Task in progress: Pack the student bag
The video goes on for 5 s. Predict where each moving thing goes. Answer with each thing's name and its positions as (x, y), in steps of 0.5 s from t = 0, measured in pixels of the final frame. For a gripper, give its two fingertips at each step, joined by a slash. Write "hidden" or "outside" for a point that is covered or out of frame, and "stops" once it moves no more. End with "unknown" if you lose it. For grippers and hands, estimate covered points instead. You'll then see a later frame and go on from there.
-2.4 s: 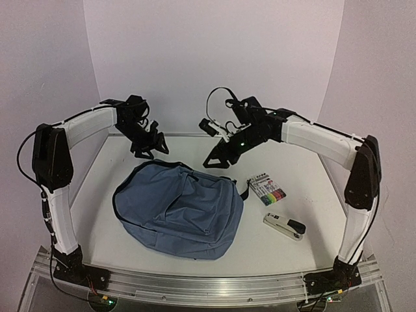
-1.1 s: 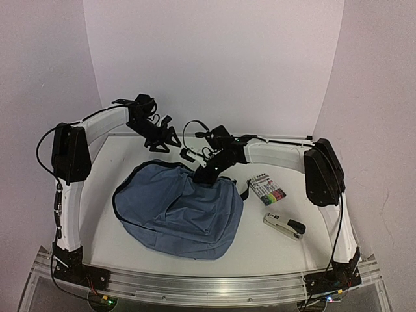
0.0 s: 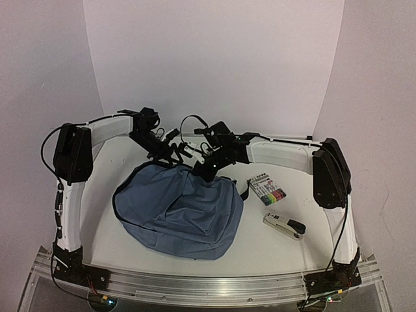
blue backpack: (180, 209) (180, 209) (180, 209) (182, 208) (185, 198) (184, 190) (185, 190) (185, 190) (185, 190) (185, 190) (179, 191)
robot's left gripper: (172, 165)/(182, 162) (171, 158)/(179, 162) (176, 160)/(181, 166) (183, 167)/(183, 168) (177, 158)/(178, 158) (170, 156)/(171, 156) (158, 154)/(171, 149) (154, 148)/(177, 144) (166, 178)/(186, 180) (163, 180)/(174, 180) (164, 182)/(164, 182)
robot's right gripper: (194, 173)/(194, 173) (195, 176)/(195, 176) (194, 176)/(194, 176) (193, 178)/(193, 177) (185, 188)/(185, 188) (191, 202)/(191, 202) (193, 212)/(196, 202) (206, 177)/(220, 167) (209, 169)/(225, 162) (202, 162)/(216, 158) (180, 176)/(194, 170)

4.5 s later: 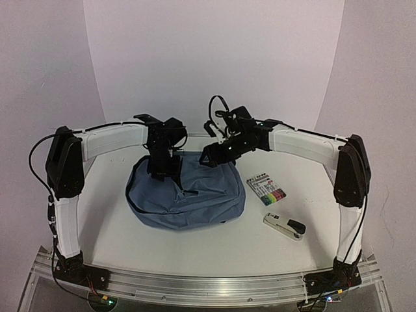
blue backpack: (185, 190) (179, 191) (176, 191) (176, 191) (176, 191) (176, 191) (177, 190) (179, 190) (181, 193) (184, 197) (189, 195)
robot's left gripper: (163, 181)/(174, 180) (164, 182)/(164, 182) (168, 175)/(168, 175) (169, 177)/(170, 176) (170, 177)/(170, 177) (163, 181)/(173, 175) (158, 193)/(168, 191) (172, 197)/(176, 197) (173, 199)/(174, 199) (174, 208)/(174, 208) (189, 205)/(199, 207)
robot's right gripper: (200, 163)/(214, 158) (179, 176)/(194, 171) (189, 183)/(202, 177) (187, 181)/(195, 173) (180, 199)/(187, 189) (182, 190)/(182, 190) (179, 177)/(179, 177) (180, 179)/(180, 179) (181, 167)/(181, 166) (186, 157)/(186, 157) (201, 138)/(217, 129)

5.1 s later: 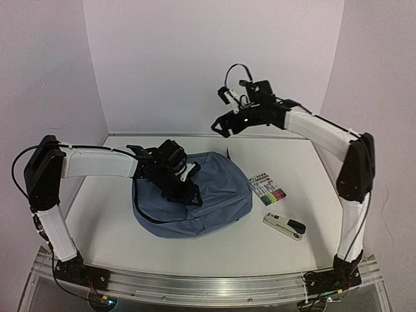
blue backpack: (190, 195) (190, 195) (190, 195) (190, 195) (185, 196) (176, 198) (154, 195) (147, 194) stops
pack of colored markers: (266, 189) (266, 189) (266, 189) (266, 189) (256, 192) (237, 197) (232, 198) stops
robot's left gripper: (189, 202)/(201, 204) (178, 180)/(200, 182) (177, 178)/(200, 180) (182, 174)/(205, 177) (225, 174)/(245, 177) (194, 187)/(215, 192) (159, 174)/(183, 179) (214, 192)/(238, 192) (214, 202)/(236, 196) (217, 204)/(233, 198) (216, 205)/(225, 201)
robot's right gripper: (213, 129)/(230, 118) (269, 192)/(278, 177) (282, 206)/(292, 194) (271, 186)/(284, 183) (265, 189)/(275, 189) (243, 197)/(252, 197) (238, 198)/(247, 200) (241, 198)/(249, 201) (244, 193)/(253, 196) (235, 195)/(244, 199) (235, 197)/(246, 201)

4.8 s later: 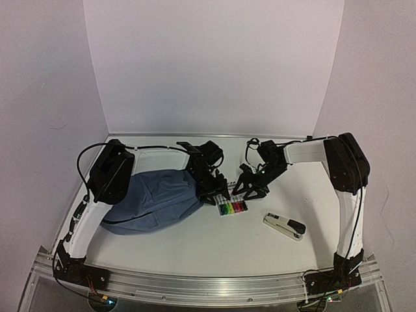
blue backpack: (147, 195) (144, 195) (142, 195) (141, 195) (140, 195) (140, 195) (138, 193) (138, 192) (138, 192) (138, 192) (162, 188)
pack of colored markers: (231, 198) (231, 198) (231, 199) (231, 197) (230, 192) (230, 192) (227, 182) (214, 168) (156, 145) (143, 159) (153, 162)
robot's left gripper: (215, 204)/(228, 200) (218, 205)/(224, 202) (218, 204)/(222, 202) (217, 201)/(222, 199) (216, 202)/(229, 194) (218, 203)/(231, 195) (219, 187)/(223, 184) (210, 173)/(212, 172) (152, 148)/(154, 147) (137, 162)/(139, 160) (148, 168)/(151, 167)
robot's right gripper: (234, 194)/(245, 199) (235, 195)/(243, 201) (238, 202)/(244, 207) (242, 200)/(242, 200) (242, 193)/(242, 193) (242, 193)/(242, 193) (242, 187)/(242, 187) (231, 148)/(239, 157) (197, 153)/(209, 158) (184, 170)/(186, 171) (221, 165)/(221, 165)

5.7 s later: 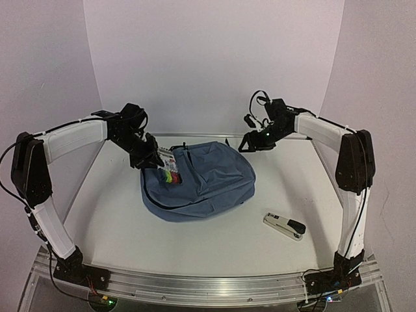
blue backpack: (196, 181) (196, 181) (195, 182) (195, 184) (194, 186) (194, 186) (194, 186) (194, 186) (197, 187) (201, 190) (201, 192)
pack of colored markers: (168, 166) (179, 164) (185, 165) (183, 168) (180, 172) (180, 173) (180, 174) (180, 173) (182, 173) (184, 175) (183, 179)
robot's left gripper: (161, 166)/(163, 165) (185, 150)/(187, 149) (176, 170)/(178, 168) (173, 172)/(175, 171) (172, 174)/(174, 172) (172, 175)/(174, 174) (172, 175)/(173, 174) (172, 176)/(173, 174) (176, 172)/(178, 170) (177, 177)/(178, 175) (175, 180)/(176, 179)
robot's right gripper: (240, 150)/(252, 149) (229, 141)/(241, 140) (207, 149)/(218, 147) (193, 172)/(204, 166) (198, 183)/(205, 175) (201, 178)/(205, 174) (191, 181)/(199, 171) (200, 184)/(203, 180) (209, 171)/(209, 171) (212, 171)/(218, 168) (197, 174)/(205, 163)

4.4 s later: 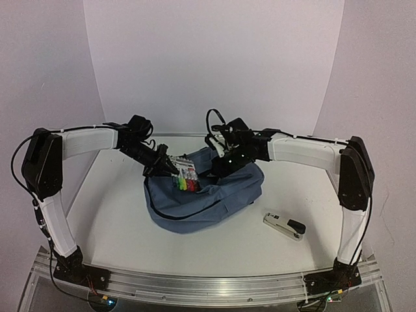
blue backpack: (201, 189) (201, 192) (201, 192) (201, 190) (202, 189) (204, 187) (206, 183) (207, 181) (207, 181) (211, 176) (209, 175)
pack of colored markers: (185, 174) (183, 179) (183, 180) (188, 176) (193, 179) (195, 180) (199, 170) (201, 163) (199, 164) (204, 157) (201, 156)
robot's left gripper: (177, 176)/(178, 174) (175, 180)/(176, 179) (174, 181)/(176, 179) (177, 180)/(178, 178) (187, 176)/(188, 174) (189, 180)/(190, 178) (186, 172)/(187, 169) (196, 163)/(196, 161) (193, 163)/(193, 161) (197, 161)/(198, 159) (194, 159)/(194, 156)
robot's right gripper: (213, 171)/(216, 170) (199, 173)/(208, 162) (204, 182)/(207, 176) (205, 166)/(205, 166) (209, 161)/(209, 161) (208, 161)/(208, 161) (205, 159)/(205, 159) (204, 152)/(204, 152) (201, 158)/(202, 158) (202, 157)/(212, 156) (244, 131)/(260, 133)

